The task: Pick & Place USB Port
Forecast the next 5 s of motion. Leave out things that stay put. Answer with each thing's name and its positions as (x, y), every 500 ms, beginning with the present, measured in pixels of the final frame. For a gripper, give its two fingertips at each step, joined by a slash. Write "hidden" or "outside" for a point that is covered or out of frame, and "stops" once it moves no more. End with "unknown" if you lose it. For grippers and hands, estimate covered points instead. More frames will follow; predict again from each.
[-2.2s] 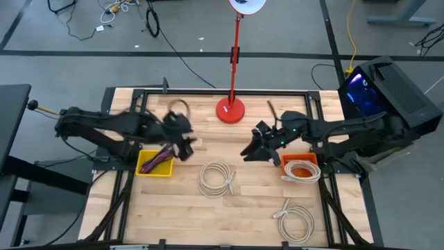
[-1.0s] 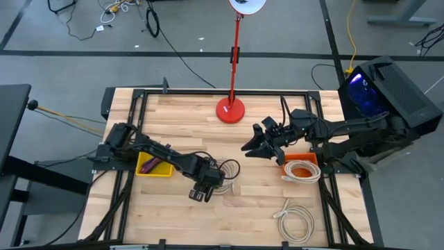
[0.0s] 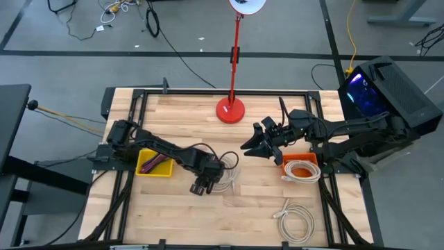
coiled white cable: (216, 176) (214, 169) (208, 158) (211, 139) (214, 119) (219, 111) (224, 114) (227, 114) (245, 122) (267, 132) (288, 141)
robot's left gripper: (210, 176)/(207, 182) (208, 181)/(208, 183) (211, 179)/(211, 179) (203, 138)/(203, 138) (211, 127)/(211, 127) (223, 127)/(223, 127) (230, 130)/(230, 130) (230, 129)/(231, 132) (219, 119)/(222, 125) (208, 116)/(210, 123) (211, 120)/(213, 126)
robot's right gripper: (244, 154)/(241, 149) (244, 154)/(241, 148) (242, 149)/(240, 144) (241, 143)/(240, 138) (241, 115)/(240, 110) (239, 117)/(239, 113) (233, 119)/(232, 115) (231, 120)/(231, 120) (234, 117)/(234, 116) (269, 132)/(269, 132) (289, 146)/(289, 146)

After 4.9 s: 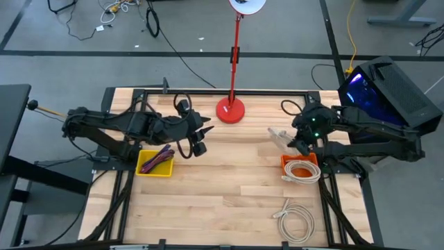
coiled white cable: (284, 141) (303, 142) (303, 149) (304, 156) (304, 163) stops
robot's left gripper: (210, 119)/(213, 126) (212, 122)/(215, 128) (212, 122)/(214, 128) (212, 122)/(214, 128) (212, 122)/(214, 128) (212, 122)/(214, 128) (211, 122)/(214, 128) (211, 122)/(214, 128) (214, 133)/(216, 139) (213, 134)/(214, 140) (209, 136)/(211, 142)
robot's right gripper: (288, 145)/(288, 145) (308, 147)/(308, 147) (309, 161)/(309, 160) (309, 165)/(309, 164) (309, 166)/(309, 166) (309, 167)/(309, 164) (307, 168)/(307, 165) (290, 168)/(291, 165) (268, 193)/(267, 190) (284, 211)/(283, 208) (296, 216)/(296, 210)

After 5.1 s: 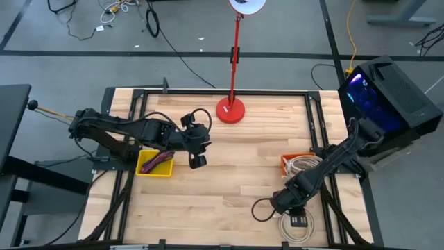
coiled white cable: (296, 223) (296, 223) (296, 224) (302, 226) (295, 219) (283, 206) (288, 161) (295, 163) (302, 165) (309, 167) (310, 166)
robot's right gripper: (296, 216)/(295, 210) (286, 215)/(286, 208) (285, 218)/(284, 209) (286, 217)/(285, 215) (278, 212)/(278, 211) (273, 193)/(273, 192) (282, 145)/(282, 145) (298, 137)/(298, 136) (301, 140)/(301, 139) (306, 149)/(306, 149) (310, 155)/(311, 154)

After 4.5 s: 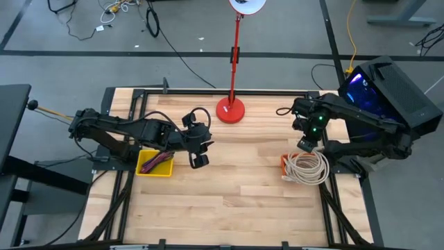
robot's right gripper: (306, 149)/(306, 149) (310, 155)/(311, 154) (308, 154)/(309, 154) (304, 156)/(304, 156) (300, 157)/(301, 157) (299, 156)/(300, 155) (299, 156)/(301, 154) (298, 156)/(301, 153) (297, 156)/(300, 152) (292, 143)/(295, 139) (267, 117)/(267, 112)

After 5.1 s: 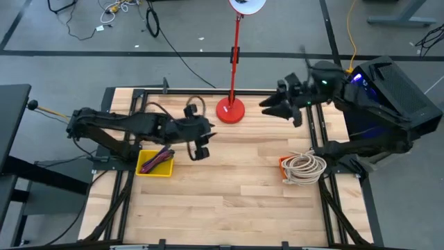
robot's left gripper: (214, 127)/(216, 133) (200, 119)/(201, 125) (184, 136)/(184, 142) (182, 148)/(182, 153) (182, 144)/(182, 149) (182, 136)/(183, 142) (183, 148)/(184, 153) (181, 140)/(182, 145) (181, 141)/(182, 146) (174, 133)/(175, 138) (158, 122)/(157, 126)
robot's right gripper: (262, 113)/(260, 106) (265, 164)/(257, 153) (247, 193)/(242, 182) (262, 189)/(256, 181) (278, 182)/(270, 173) (280, 171)/(274, 163) (291, 160)/(285, 152) (289, 152)/(283, 144) (282, 154)/(276, 146) (284, 155)/(279, 148) (314, 151)/(308, 142)

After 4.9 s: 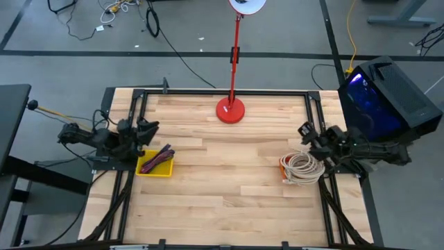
robot's left gripper: (160, 124)/(160, 128) (156, 114)/(156, 117) (153, 106)/(154, 110) (153, 107)/(154, 110) (153, 107)/(154, 110) (154, 107)/(156, 111) (166, 117)/(168, 120) stops
robot's right gripper: (307, 152)/(300, 143) (326, 148)/(319, 138) (324, 147)/(318, 138) (323, 147)/(316, 138) (323, 147)/(316, 138) (323, 147)/(316, 138) (323, 147)/(316, 138) (321, 148)/(314, 138) (304, 152)/(301, 142) (290, 148)/(288, 139) (289, 147)/(288, 137)

